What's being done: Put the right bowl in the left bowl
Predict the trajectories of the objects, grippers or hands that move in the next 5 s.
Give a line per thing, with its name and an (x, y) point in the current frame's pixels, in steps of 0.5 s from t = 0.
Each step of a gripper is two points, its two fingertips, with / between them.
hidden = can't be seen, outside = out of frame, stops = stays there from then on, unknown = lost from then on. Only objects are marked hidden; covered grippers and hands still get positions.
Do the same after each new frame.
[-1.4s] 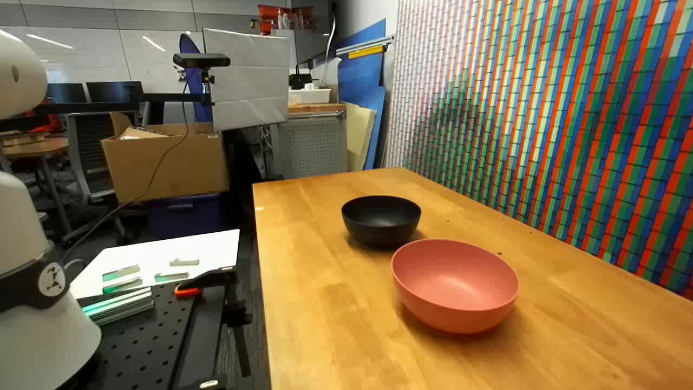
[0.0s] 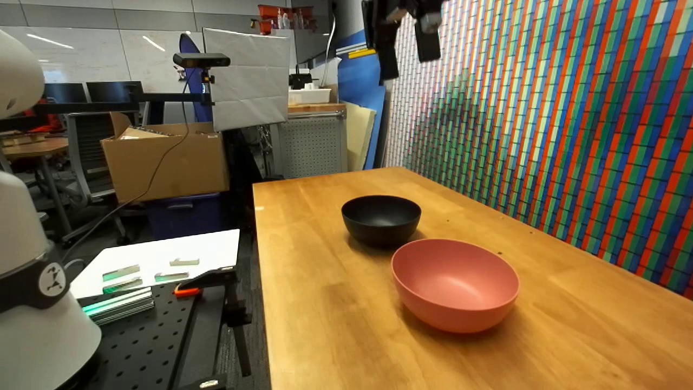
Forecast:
pink bowl: (455, 285) (455, 285) (455, 285) (455, 285) (453, 285) (447, 292) (446, 243) (405, 176) (386, 173) (387, 186) (386, 200)
gripper: (432, 61)/(394, 80) (429, 175)/(395, 171) (416, 227)/(385, 217) (422, 265)/(388, 256) (403, 281)/(382, 276) (403, 280)/(401, 279) (410, 238)/(408, 237) (373, 169)/(371, 169) (352, 172)/(350, 172) (361, 192)/(359, 192) (359, 199)/(357, 199)

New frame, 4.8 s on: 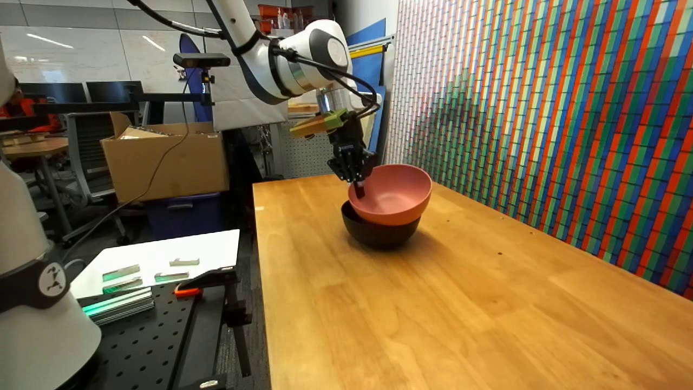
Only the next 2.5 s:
pink bowl: (390, 195) (380, 204) (370, 207) (367, 220) stops
black bowl: (381, 221) (377, 223) (366, 224) stops
gripper: (361, 197)/(359, 197) (364, 204)/(352, 204) (365, 200)/(337, 200) (354, 172)/(323, 174) (352, 112)/(320, 120) (373, 35)/(339, 54)

